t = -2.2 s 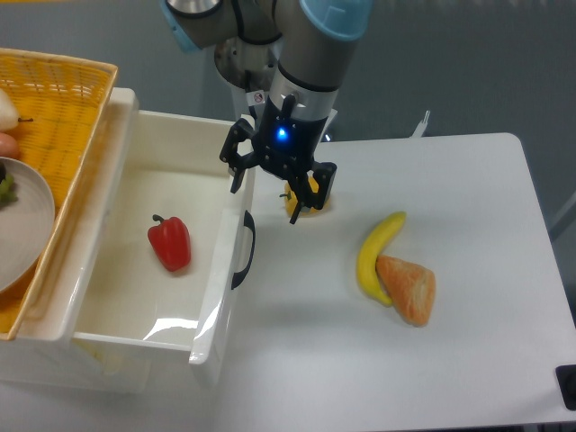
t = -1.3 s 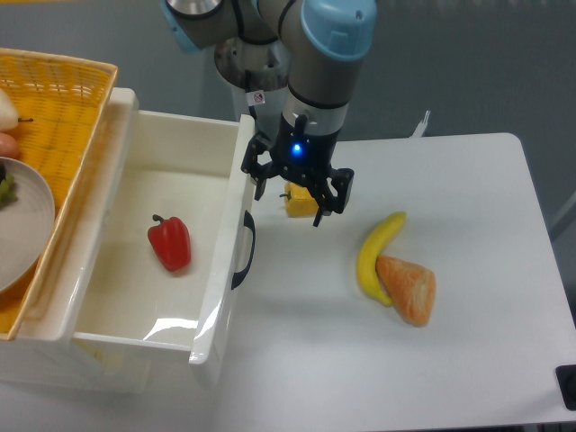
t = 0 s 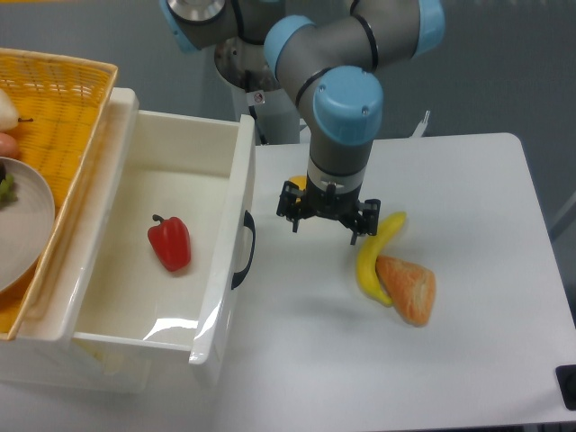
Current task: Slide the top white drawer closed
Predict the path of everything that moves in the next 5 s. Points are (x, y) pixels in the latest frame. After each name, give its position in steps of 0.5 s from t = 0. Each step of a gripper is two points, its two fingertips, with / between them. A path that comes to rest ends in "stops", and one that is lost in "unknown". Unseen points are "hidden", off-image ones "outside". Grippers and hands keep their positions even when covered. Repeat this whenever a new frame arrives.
white drawer with black handle: (167, 241) (167, 241) (167, 241) (167, 241) (167, 241) (165, 241) (163, 241) (158, 241) (152, 240) (144, 239) (138, 238)
red bell pepper: (170, 243) (170, 243) (170, 243) (170, 243) (170, 243) (168, 243) (166, 243) (161, 242) (152, 242) (143, 240) (136, 239)
gripper: (352, 238)/(299, 227) (359, 259)/(307, 251) (356, 271)/(306, 262) (338, 283)/(289, 274) (331, 285)/(281, 276) (324, 286)/(274, 276) (318, 286)/(268, 275) (313, 286)/(263, 275) (303, 288)/(253, 276) (292, 287)/(241, 274) (289, 287)/(238, 273)

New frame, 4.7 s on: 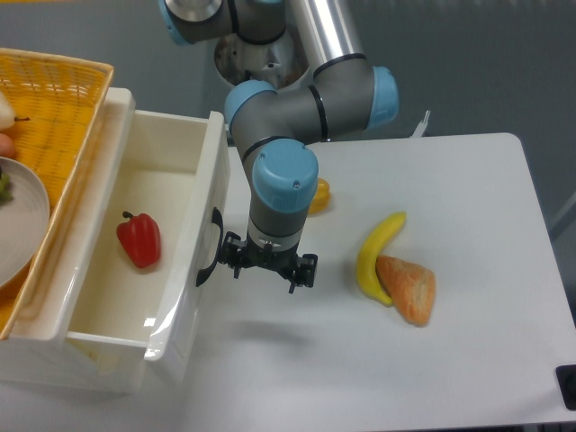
white drawer with black handle: (141, 239) (136, 238) (124, 237) (119, 236) (113, 235) (108, 234) (102, 234) (96, 233) (91, 233) stops
red bell pepper: (140, 239) (134, 239) (120, 237) (114, 236) (108, 235) (102, 234) (95, 233) (88, 232) hidden hidden hidden
gripper: (289, 287)/(239, 273) (284, 286)/(234, 272) (270, 285)/(220, 269) (265, 284)/(215, 268) (257, 285)/(207, 268) (250, 283)/(200, 265) (241, 281)/(192, 262) (234, 280)/(185, 261) (223, 280)/(174, 260) (222, 280)/(173, 260) (235, 281)/(185, 262)

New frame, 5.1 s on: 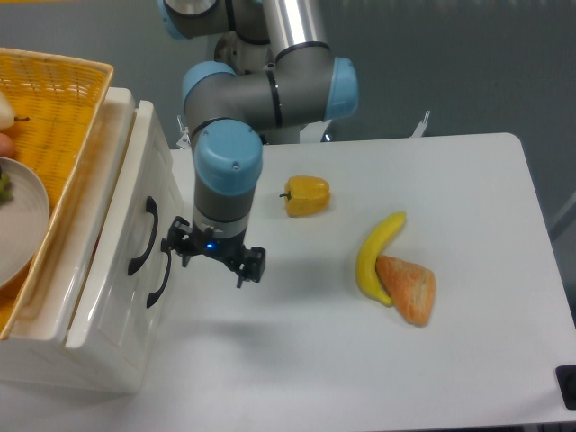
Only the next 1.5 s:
gripper: (237, 282)/(188, 263) (282, 280)/(232, 256) (305, 275)/(267, 241) (370, 263)/(330, 230)

